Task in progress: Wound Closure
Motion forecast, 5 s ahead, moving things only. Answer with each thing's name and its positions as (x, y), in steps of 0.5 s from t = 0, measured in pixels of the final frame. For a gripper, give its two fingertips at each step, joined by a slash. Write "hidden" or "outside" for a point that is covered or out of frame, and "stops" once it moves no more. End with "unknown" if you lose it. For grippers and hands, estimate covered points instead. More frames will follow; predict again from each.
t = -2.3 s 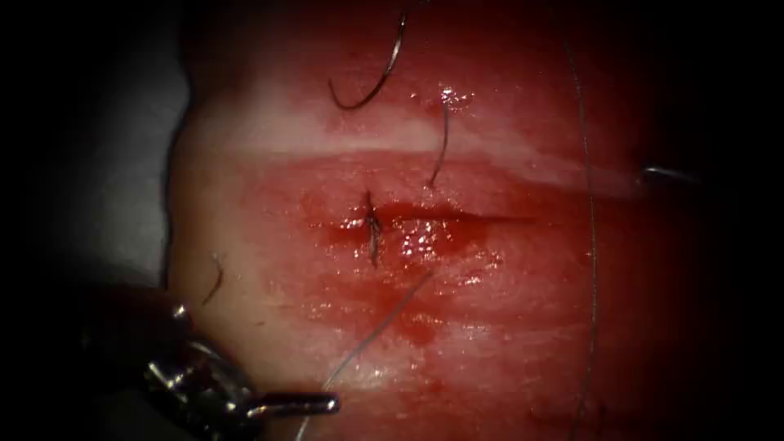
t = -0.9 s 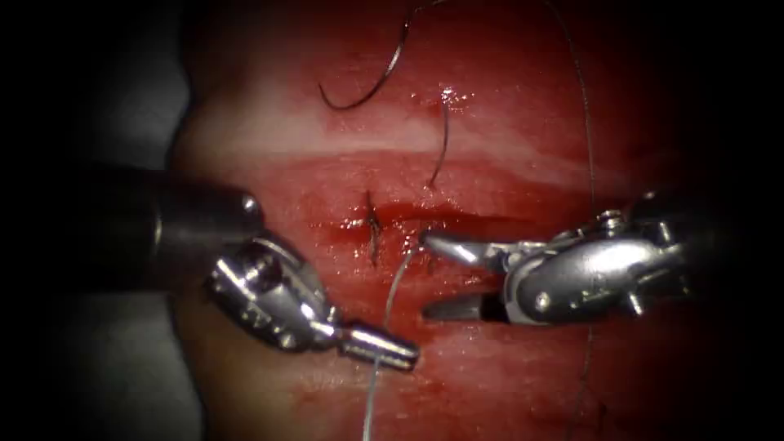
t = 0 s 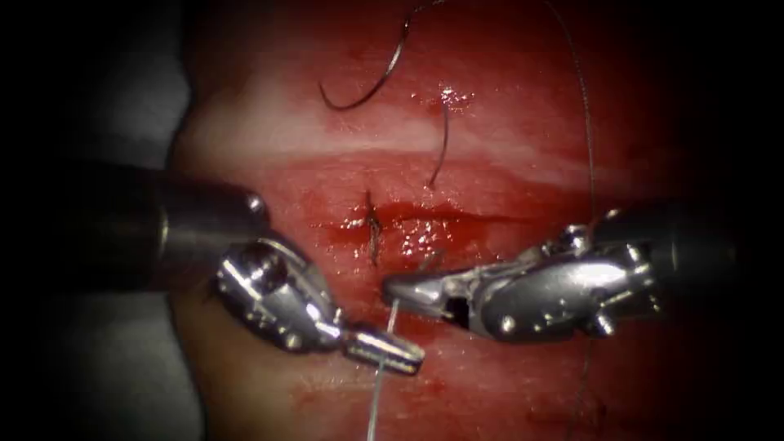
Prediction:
grey suture thread: (492, 247) (492, 247) (499, 251) (499, 247) (501, 246) (493, 252) (466, 257) (450, 247) (462, 246) (486, 240) (508, 240)
left gripper: (424, 355)/(418, 371) (413, 309)/(363, 405) (369, 300)/(348, 412) (399, 305)/(387, 397) (418, 321)/(413, 375) (387, 332)/(387, 345) (323, 316)/(323, 329) (319, 337)/(319, 349) (346, 339)/(345, 352) (390, 316)/(390, 329) (432, 316)/(431, 328)
right gripper: (385, 283)/(385, 294) (409, 267)/(409, 278) (492, 198)/(490, 211) (497, 171)/(495, 182) (500, 156)/(497, 167) (502, 189)/(500, 200) (512, 236)/(510, 262) (534, 174)/(525, 243) (511, 135)/(511, 146) (450, 178)/(450, 190) (394, 214)/(394, 226)

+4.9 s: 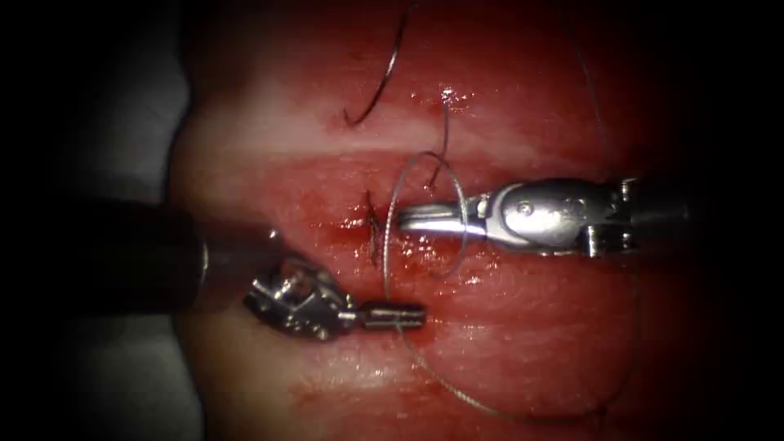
grey suture thread: (505, 239) (521, 245) (521, 254) (521, 246) (514, 230) (511, 223) (497, 223) (499, 223) (499, 225) (489, 226) (488, 229)
left gripper: (425, 311)/(424, 323) (461, 333)/(458, 348) (467, 363)/(464, 377) (459, 327)/(455, 343) (433, 232)/(431, 249) (432, 159)/(429, 179) (409, 153)/(407, 171) (421, 154)/(418, 171) (422, 156)/(419, 172) (389, 182)/(386, 197) (384, 218)/(381, 232)
right gripper: (398, 214)/(398, 227) (377, 212)/(377, 224) (376, 170)/(376, 243) (378, 182)/(372, 250) (375, 201)/(370, 259) (371, 214)/(369, 280) (368, 234)/(374, 292) (358, 269)/(366, 294) (352, 253)/(375, 324) (359, 222)/(381, 301) (385, 193)/(403, 268)

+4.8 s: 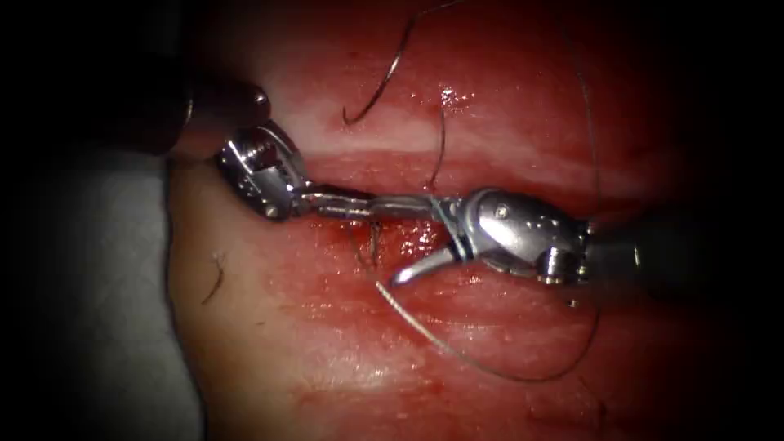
curved suture needle: (385, 82) (382, 89) (374, 123) (374, 125) (374, 125) (375, 125) (374, 127) (379, 131) (383, 140) (386, 142) (388, 145)
grey suture thread: (485, 228) (492, 230) (507, 228) (521, 216) (521, 212) (517, 208) (505, 196) (490, 165) (477, 172) (470, 186) (463, 200)
left gripper: (377, 202)/(374, 217) (393, 243)/(392, 255) (416, 257)/(416, 269) (447, 232)/(447, 245) (439, 228)/(439, 243) (428, 225)/(428, 239) (391, 168)/(392, 183) (392, 50)/(393, 64) outside outside outside
right gripper: (371, 202)/(393, 282) (405, 180)/(416, 247) (437, 165)/(430, 214) (457, 138)/(435, 180) (437, 124)/(407, 170) (412, 124)/(407, 134) (414, 162)/(408, 172) (419, 205)/(410, 213) (423, 266)/(413, 273) (422, 287)/(412, 294) (421, 307)/(411, 315)

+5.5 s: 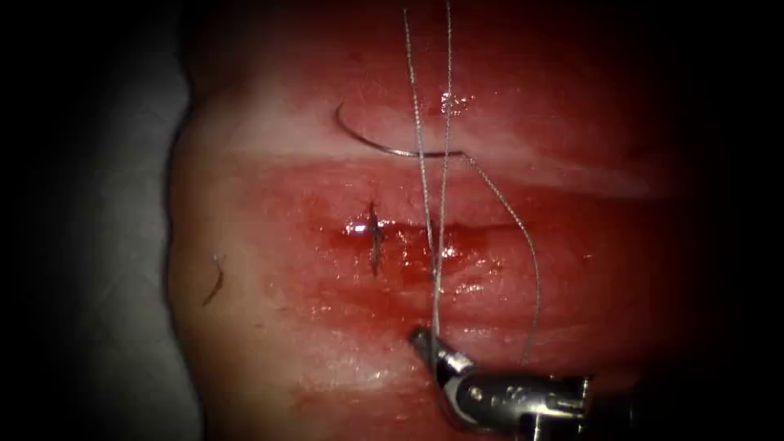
grey suture thread: (457, 214) (454, 227) (450, 257) (447, 282) (445, 285) (446, 295) (445, 294) (445, 290) (446, 287) (449, 287) (458, 288)
left gripper: outside outside outside (395, 149)/(398, 170) (400, 267)/(402, 285) (403, 319)/(404, 337) (387, 307)/(389, 323) (377, 265)/(379, 280) (372, 233)/(374, 247) (378, 220)/(380, 234) (395, 204)/(397, 219)
right gripper: (420, 328)/(410, 336) (437, 325)/(404, 374) (440, 305)/(408, 364) (426, 281)/(400, 338) (354, 239)/(351, 252) (349, 213)/(345, 226) (356, 183)/(354, 195) (356, 185)/(356, 198) (363, 198)/(365, 210) (381, 224)/(386, 236) (399, 267)/(407, 277)

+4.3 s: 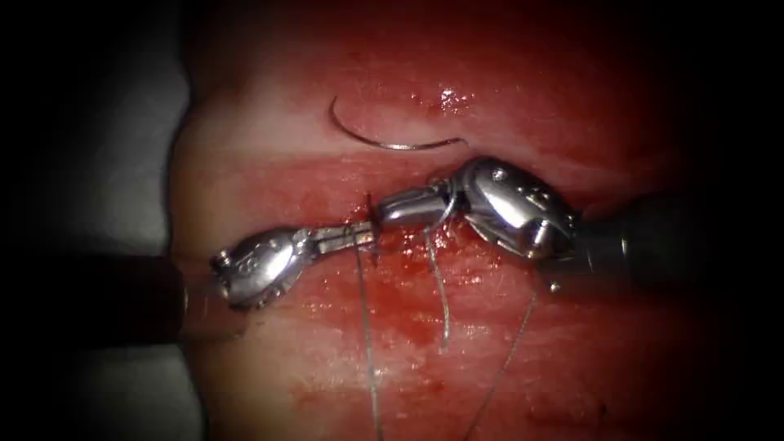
grey suture thread: (446, 287) (454, 287) (461, 289) (462, 290) (460, 291) (460, 300) (461, 313) (462, 316) (463, 311) (463, 306) (468, 304)
left gripper: (371, 227)/(374, 240) (388, 211)/(390, 225) (399, 202)/(401, 216) (396, 201)/(398, 216) (389, 212)/(391, 226) outside outside outside outside outside outside
right gripper: (374, 207)/(377, 219) (392, 250)/(399, 261) (396, 282)/(429, 308) (397, 299)/(453, 334) (414, 318)/(441, 333) (429, 307)/(436, 313) (438, 276)/(447, 284) (433, 240)/(441, 249) (417, 201)/(424, 211) (402, 162)/(408, 173) (404, 154)/(410, 165)

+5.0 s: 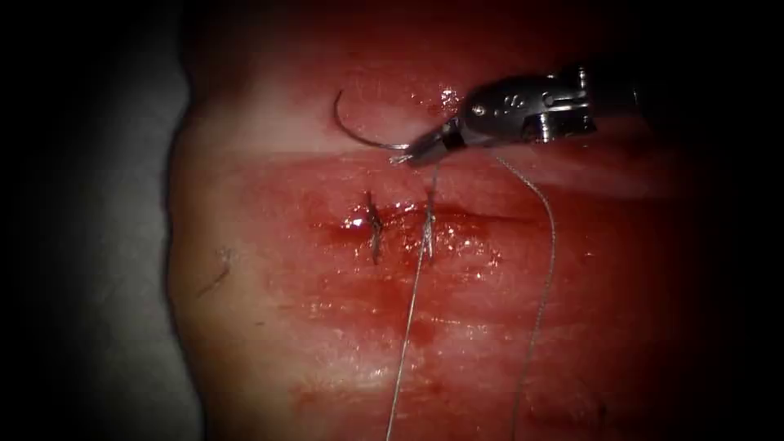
grey suture thread: (468, 304) (490, 296) (502, 296) (511, 287) (510, 269) (486, 267) (484, 269) (484, 274) (492, 279) (506, 277) (509, 275)
left gripper: outside outside (435, 360)/(434, 382) (449, 273)/(449, 294) (434, 145)/(434, 163) (397, 135)/(396, 152) (394, 192)/(392, 206) (413, 250)/(410, 263) (429, 273)/(428, 288) (446, 256)/(446, 271) (451, 253)/(450, 268)
right gripper: (404, 154)/(410, 165) (474, 119)/(489, 183) (481, 138)/(491, 211) (353, 221)/(361, 252) (315, 284)/(318, 295) (333, 287)/(338, 299) (407, 230)/(410, 244) (426, 198)/(426, 213) (421, 183)/(416, 214) (437, 179)/(430, 191) (425, 168)/(420, 177)

